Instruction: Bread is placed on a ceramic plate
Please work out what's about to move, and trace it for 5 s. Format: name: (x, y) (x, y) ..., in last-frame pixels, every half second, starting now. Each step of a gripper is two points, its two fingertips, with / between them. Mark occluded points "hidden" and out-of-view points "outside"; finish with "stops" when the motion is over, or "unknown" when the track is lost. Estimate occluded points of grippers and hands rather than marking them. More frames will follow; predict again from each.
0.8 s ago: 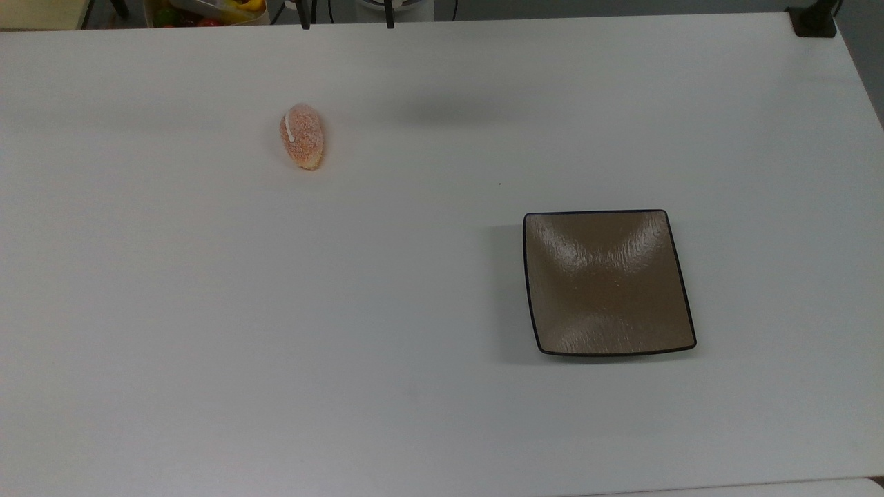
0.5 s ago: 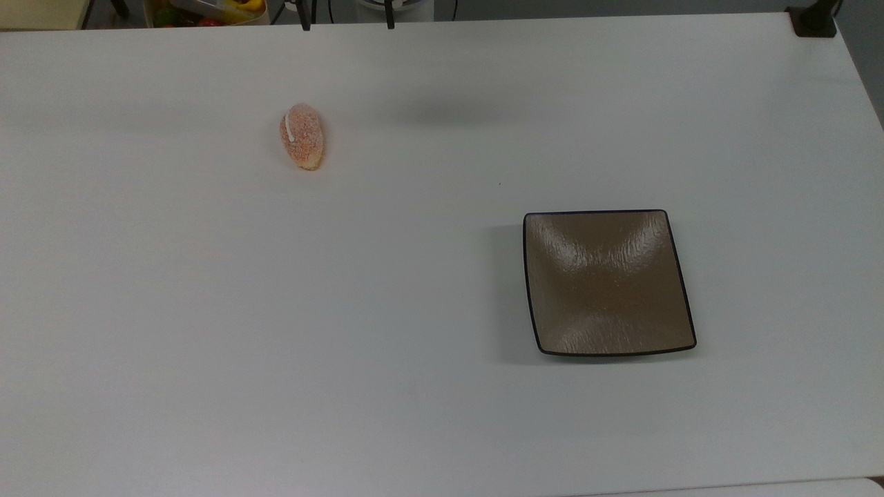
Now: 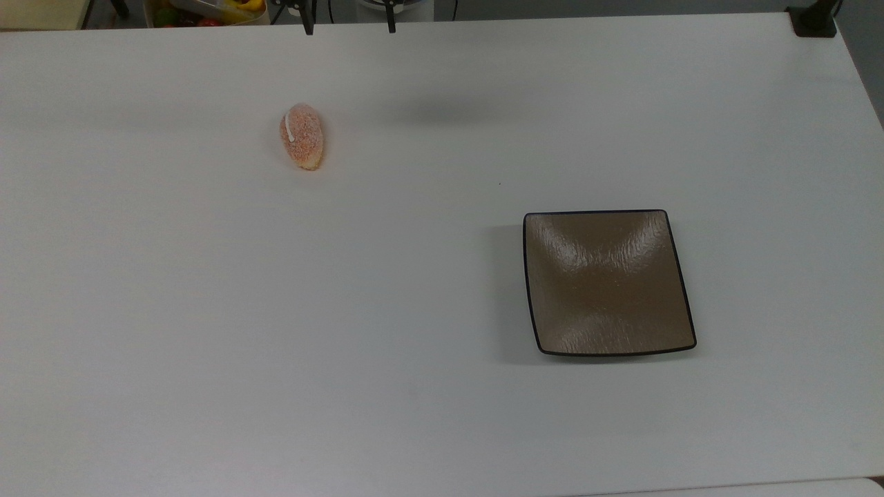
oval bread roll: (303, 137) (303, 137) (303, 137) (303, 137) (303, 137) (303, 137) (300, 137) (312, 129) (329, 119) (421, 135) (528, 205)
gripper: (316, 29)/(390, 28) (318, 13)/(386, 11) (287, 27)/(349, 30) (260, 71)/(320, 66) (261, 115)/(318, 111) (267, 127)/(322, 122) (282, 131)/(311, 128) (289, 132)/(301, 131) (317, 111)/(330, 109) (402, 121)/(416, 119) (521, 210)/(535, 207)

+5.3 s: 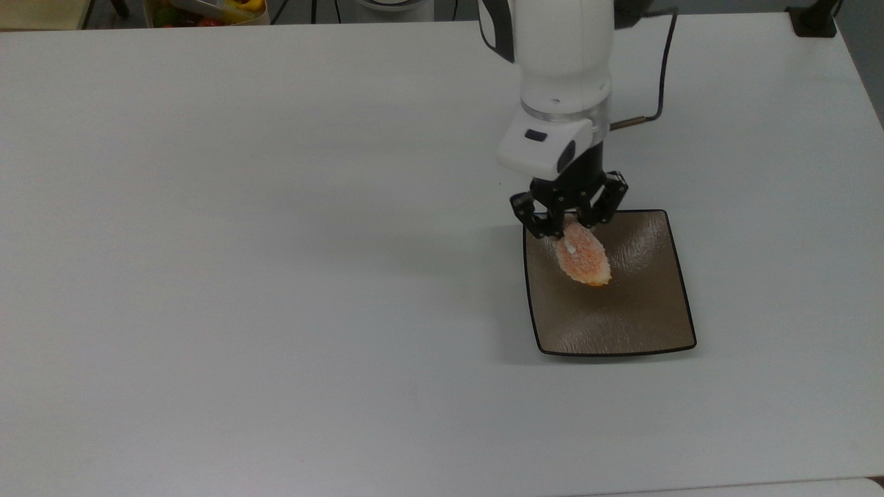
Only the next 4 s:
oval bread roll: (581, 251) (604, 277) (609, 287) (607, 295) stops
gripper: (561, 249)/(575, 246) (590, 280)/(606, 276) (586, 287)/(614, 280) (578, 290)/(625, 278) (578, 284)/(641, 268) (516, 190)/(592, 177) (413, 25)/(494, 21) outside (319, 8)/(396, 3)

